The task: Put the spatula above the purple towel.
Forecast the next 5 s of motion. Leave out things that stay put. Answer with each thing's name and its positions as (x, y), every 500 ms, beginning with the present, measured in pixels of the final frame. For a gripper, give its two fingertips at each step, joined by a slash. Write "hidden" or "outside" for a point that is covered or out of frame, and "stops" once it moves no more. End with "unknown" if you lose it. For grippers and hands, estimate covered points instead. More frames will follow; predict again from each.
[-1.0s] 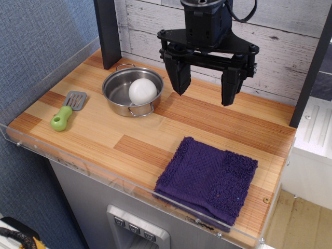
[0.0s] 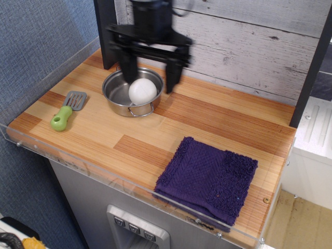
spatula with green handle: (68, 110) (68, 110) (68, 110) (70, 111) (76, 113) (83, 110) (99, 77) (193, 91) (245, 121) (237, 129) (235, 131)
black robot gripper: (131, 83)/(170, 93) (73, 83)/(109, 93) (37, 83)/(68, 91) (46, 106)/(74, 113) (61, 122)/(85, 130) (74, 123)/(89, 127) (90, 91)/(109, 95) (181, 105)/(200, 111) (231, 134)/(251, 140) (221, 143)/(242, 150) (212, 131)/(253, 141)

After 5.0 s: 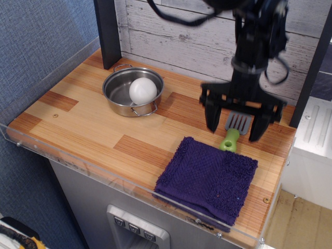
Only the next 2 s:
black robot gripper: (212, 131)/(253, 141) (198, 82)/(245, 93) (177, 61)/(225, 73) (173, 59)/(221, 70) (173, 59)/(221, 70)

